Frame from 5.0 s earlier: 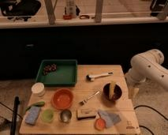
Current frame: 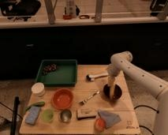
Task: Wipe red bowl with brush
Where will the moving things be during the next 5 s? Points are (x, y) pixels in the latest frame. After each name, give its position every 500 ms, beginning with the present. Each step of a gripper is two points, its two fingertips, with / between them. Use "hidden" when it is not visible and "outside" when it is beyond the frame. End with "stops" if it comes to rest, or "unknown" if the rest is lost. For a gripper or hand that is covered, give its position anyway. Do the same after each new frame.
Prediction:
robot's right gripper: (109, 86)/(107, 72) (109, 87)/(108, 73) (109, 85)/(107, 71) (110, 82)/(106, 67) (108, 79)/(104, 65) (108, 82)/(103, 68) (108, 83)/(104, 70) (109, 85)/(105, 72) (109, 86)/(105, 73) (107, 85)/(102, 73) (105, 84)/(101, 75)

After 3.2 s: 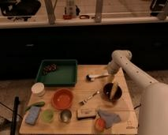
white dish brush with black bristles: (99, 76) (99, 76) (99, 76) (99, 76) (100, 77) (101, 78) (101, 78) (102, 78) stops
robot's right gripper: (108, 84)/(104, 71) (109, 86)/(106, 73) (109, 86)/(105, 73) (107, 85)/(101, 73) (105, 83)/(102, 77) (104, 80)/(103, 79) (102, 78)/(101, 77) (101, 77)/(100, 76) (104, 76)/(103, 76) (106, 76)/(105, 76) (108, 77)/(107, 76)

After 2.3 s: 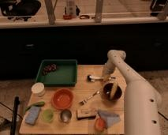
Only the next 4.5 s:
robot's right gripper: (104, 80)/(103, 78) (102, 79)/(102, 78) (101, 77)/(101, 77) (103, 77)/(103, 76) (104, 76)/(104, 76) (107, 76)/(107, 76) (109, 77)/(108, 76) (110, 78)/(109, 77) (111, 79)/(110, 78) (109, 79)/(109, 78)

